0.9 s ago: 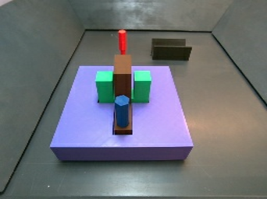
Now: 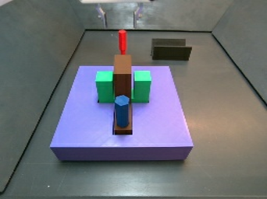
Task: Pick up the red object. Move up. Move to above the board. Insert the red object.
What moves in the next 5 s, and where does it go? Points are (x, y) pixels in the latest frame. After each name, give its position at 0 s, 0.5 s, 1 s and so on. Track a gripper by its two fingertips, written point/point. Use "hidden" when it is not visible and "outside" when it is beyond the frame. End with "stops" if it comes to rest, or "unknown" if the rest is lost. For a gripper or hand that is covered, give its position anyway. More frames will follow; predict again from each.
red peg: (123, 46) (122, 46) (121, 46) (121, 45) (121, 45) (123, 40) (121, 12) hidden hidden hidden hidden
gripper: (134, 26)/(106, 27) (134, 37)/(107, 38) (127, 38)/(114, 39) (127, 38)/(115, 38) (126, 37)/(114, 38) (128, 32)/(116, 33) outside outside outside outside outside

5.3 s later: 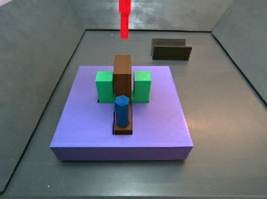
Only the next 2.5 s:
red peg: (125, 9) (124, 25) (124, 40) (124, 52) (124, 58) (124, 64)
gripper: outside (134, 11)/(114, 10) (134, 31)/(115, 30) (133, 42)/(115, 40) (132, 52)/(116, 50) (133, 54)/(117, 53)

